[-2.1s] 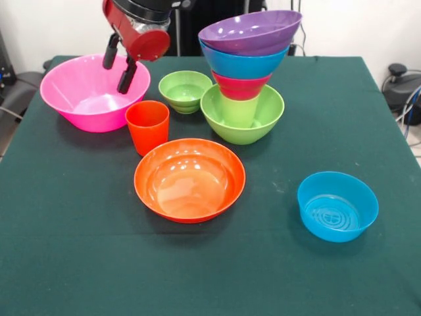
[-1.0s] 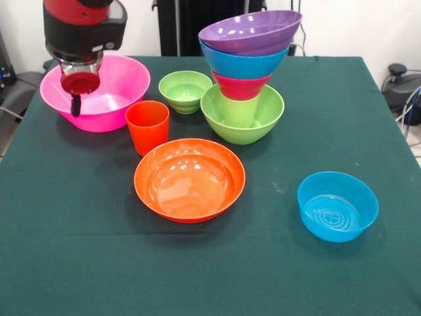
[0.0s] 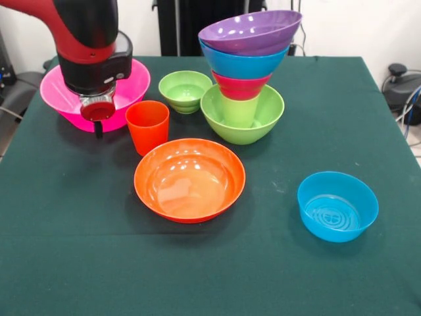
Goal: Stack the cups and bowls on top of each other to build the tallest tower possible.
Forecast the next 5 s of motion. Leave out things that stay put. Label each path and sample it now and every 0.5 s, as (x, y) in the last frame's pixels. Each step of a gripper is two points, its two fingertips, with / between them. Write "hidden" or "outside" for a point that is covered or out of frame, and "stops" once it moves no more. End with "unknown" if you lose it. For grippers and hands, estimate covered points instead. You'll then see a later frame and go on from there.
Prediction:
large pink bowl: (95, 93) (95, 90) (81, 87) (77, 88) (76, 87) (76, 72) (64, 49) (62, 33) (89, 22) (129, 19) (185, 21)
gripper: (96, 134)/(92, 117) (96, 132)/(90, 115) (89, 122)/(89, 120) (88, 121)/(88, 120) (87, 113)/(87, 113) (94, 99)/(94, 99) (98, 74)/(98, 74) (102, 52)/(102, 52) (131, 34)/(131, 34) (192, 26)/(192, 26) (244, 23)/(244, 23)

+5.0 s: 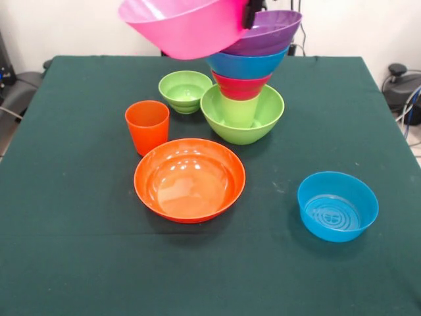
large pink bowl: (185, 21) (202, 12) (213, 3) (232, 0) (241, 1) (239, 5) (230, 4) (228, 9) (236, 8) stops
gripper: (243, 24)/(243, 24) (260, 16)/(260, 16) (269, 7)/(269, 7) outside (294, 7)/(294, 7) (286, 15)/(286, 15) (271, 16)/(271, 16) (266, 23)/(266, 23) (269, 31)/(269, 31) (269, 33)/(269, 33) (262, 33)/(262, 33)

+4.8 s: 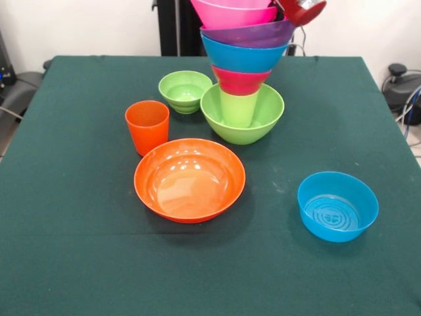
large pink bowl: (239, 6) (231, 7) (229, 8) (225, 11) (214, 13) (210, 13) (207, 18) (211, 14) (211, 11) stops
gripper: (265, 33)/(265, 33) (257, 32)/(257, 32) (254, 32)/(254, 32) (247, 35)/(247, 35) (235, 35)/(235, 35) (236, 34)/(236, 34) (244, 35)/(244, 35) (249, 32)/(249, 32) (251, 26)/(251, 26) (253, 25)/(253, 25) (257, 26)/(257, 26)

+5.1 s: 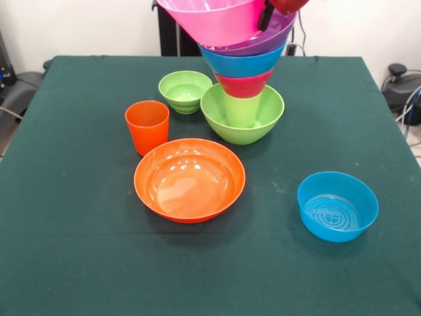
large pink bowl: (214, 11) (222, 12) (229, 13) (234, 13) (238, 13) (241, 12) (246, 10) (252, 12) (231, 18) (205, 21) (176, 37)
purple bowl: (247, 32) (247, 32) (247, 32) (246, 32) (245, 32) (246, 27) (251, 26) (257, 30) (239, 35) (216, 36) (185, 51)
glossy blue bowl: (242, 54) (242, 54) (242, 54) (242, 54) (242, 53) (243, 48) (248, 46) (252, 49) (238, 55) (220, 55) (197, 63)
small red bowl: (243, 80) (243, 80) (243, 80) (243, 80) (243, 79) (244, 76) (245, 74) (246, 75) (237, 81) (225, 79) (213, 82)
light green cup: (242, 107) (242, 107) (242, 107) (242, 107) (242, 107) (242, 105) (242, 104) (241, 105) (237, 107) (232, 106) (230, 104)
gripper: (258, 26)/(258, 26) (266, 26)/(266, 26) (274, 25)/(274, 25) (277, 25)/(277, 25) (285, 26)/(281, 21) (290, 35)/(274, 17) (289, 35)/(273, 17) (282, 42)/(267, 24) (246, 62)/(231, 44) (222, 65)/(208, 47) (221, 66)/(207, 48)

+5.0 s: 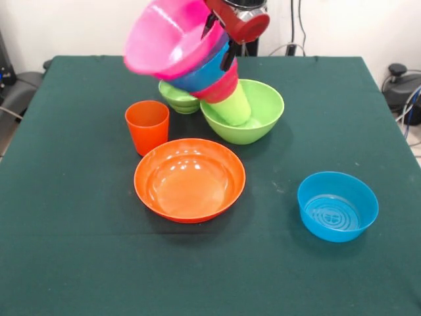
large pink bowl: (176, 37) (173, 65) (187, 72) (187, 72) (176, 64) (169, 49) (172, 43) (179, 49) (194, 42) (211, 25) (232, 14)
purple bowl: (185, 51) (185, 76) (195, 81) (195, 81) (188, 75) (183, 62) (186, 58) (193, 63) (204, 58) (213, 42) (228, 28)
glossy blue bowl: (197, 63) (196, 83) (203, 87) (203, 87) (198, 82) (196, 72) (198, 68) (203, 73) (212, 71) (218, 61) (229, 48)
small red bowl: (213, 82) (212, 92) (215, 95) (215, 95) (213, 91) (214, 80) (217, 77) (222, 81) (227, 81) (230, 79) (235, 71)
light green cup: (230, 104) (227, 101) (226, 103) (226, 102) (227, 100) (233, 97) (238, 97) (242, 99) (245, 99) (245, 98) (245, 94)
large green bowl: (242, 112) (239, 104) stops
gripper: (221, 66)/(207, 48) (232, 70)/(218, 53) (252, 78)/(237, 61) (252, 79)/(236, 62) (234, 66)/(220, 48) (224, 44)/(211, 27) (227, 37)/(214, 21) (238, 51)/(225, 36) (256, 56)/(242, 41) (269, 53)/(255, 39) (278, 47)/(265, 33)

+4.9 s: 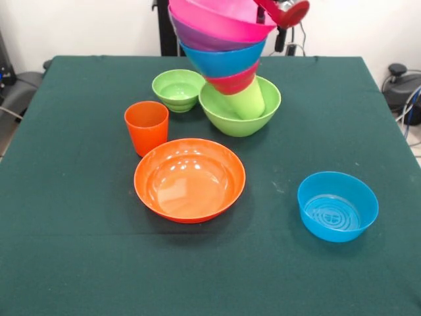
large pink bowl: (222, 14) (268, 10) (308, 48) (311, 49) stops
purple bowl: (219, 30) (262, 20) (317, 72) (309, 63) stops
glossy blue bowl: (222, 51) (256, 34) (285, 76) (304, 89) (306, 113) stops
small red bowl: (232, 74) (247, 57) (260, 84) (262, 100) (257, 117) (259, 130) (260, 145) (259, 152) stops
light green cup: (245, 97) (243, 82) (232, 88) (228, 106) (223, 112) (224, 109) stops
large green bowl: (239, 105) (234, 98) (217, 82) (212, 92) stops
small green bowl: (179, 90) (176, 88) (168, 84) stops
gripper: (276, 48)/(263, 34) (287, 44)/(274, 30) (296, 44)/(282, 31) (250, 53)/(235, 39) (224, 74)/(209, 59) (220, 98)/(205, 83) (219, 107)/(204, 92) (198, 103)/(185, 88) (185, 101)/(172, 85) (188, 100)/(175, 84) (199, 119)/(187, 103)

